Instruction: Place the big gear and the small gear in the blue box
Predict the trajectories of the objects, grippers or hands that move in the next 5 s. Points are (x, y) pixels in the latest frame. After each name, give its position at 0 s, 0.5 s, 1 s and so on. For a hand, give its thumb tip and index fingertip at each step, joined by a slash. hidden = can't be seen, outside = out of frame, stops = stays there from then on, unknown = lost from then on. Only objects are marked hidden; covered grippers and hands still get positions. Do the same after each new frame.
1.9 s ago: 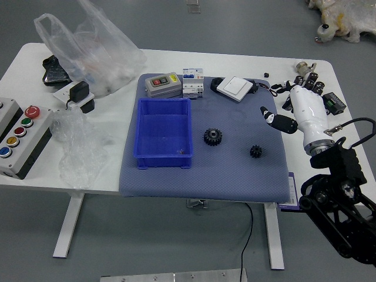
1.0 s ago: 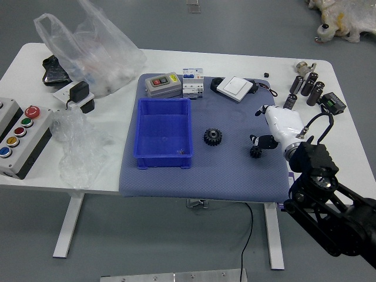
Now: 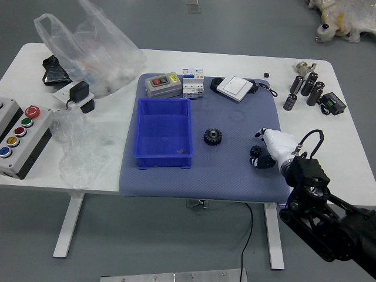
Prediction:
small black gear: (256, 152) (255, 138) (220, 114) (176, 116) (173, 130) (174, 140) (170, 137) stops
white and black robot hand: (251, 159)/(256, 136) (251, 145)/(253, 129) (218, 122)/(218, 108) (176, 123)/(173, 110) (175, 137)/(169, 124) (178, 142)/(173, 122) (177, 134)/(174, 97) (198, 140)/(199, 106) (207, 144)/(211, 111) (201, 144)/(208, 107) (203, 149)/(207, 116)

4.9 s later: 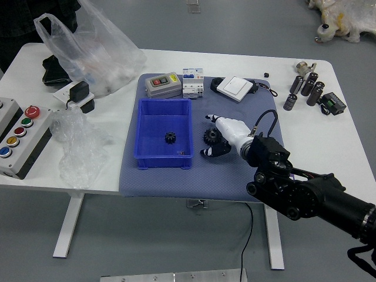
big black gear: (213, 137) (215, 127) (199, 118) (171, 116) (164, 131) (153, 150) stops
white and black robot hand: (201, 152)/(206, 117) (208, 137)/(212, 113) (195, 127)/(196, 107) (169, 129)/(168, 105) (168, 131)/(165, 107) (172, 117)/(167, 93) (217, 102)/(220, 84) (269, 115)/(266, 98) (294, 121)/(284, 103) (301, 121)/(292, 104) (309, 120)/(301, 103)

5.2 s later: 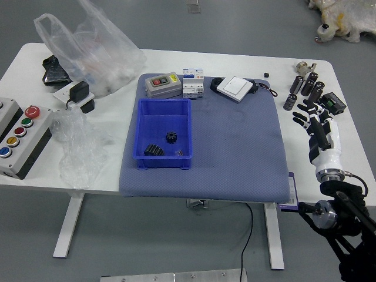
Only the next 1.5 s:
white and black robot hand: (313, 119)/(305, 102) (316, 117)/(307, 100) (321, 114)/(312, 98) (321, 114)/(312, 98)

